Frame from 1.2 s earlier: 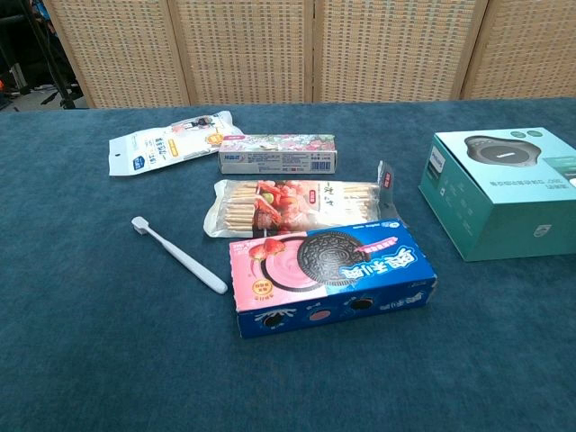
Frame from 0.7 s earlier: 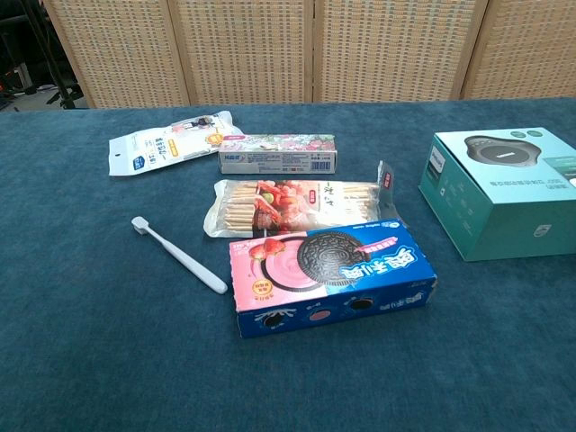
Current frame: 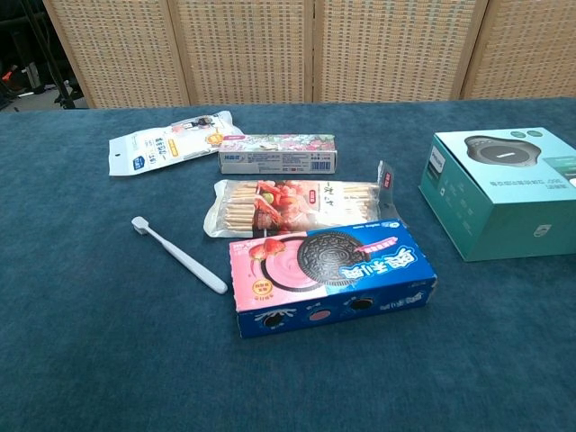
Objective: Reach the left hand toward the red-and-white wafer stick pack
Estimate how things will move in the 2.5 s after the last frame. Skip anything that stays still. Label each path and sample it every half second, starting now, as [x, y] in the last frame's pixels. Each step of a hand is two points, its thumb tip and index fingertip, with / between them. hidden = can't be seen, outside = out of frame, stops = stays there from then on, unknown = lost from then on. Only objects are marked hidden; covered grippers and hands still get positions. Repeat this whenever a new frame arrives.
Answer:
left robot hand: outside outside [94, 126]/[141, 67] [191, 154]/[242, 102] [232, 190]/[281, 150] [232, 204]/[278, 168]

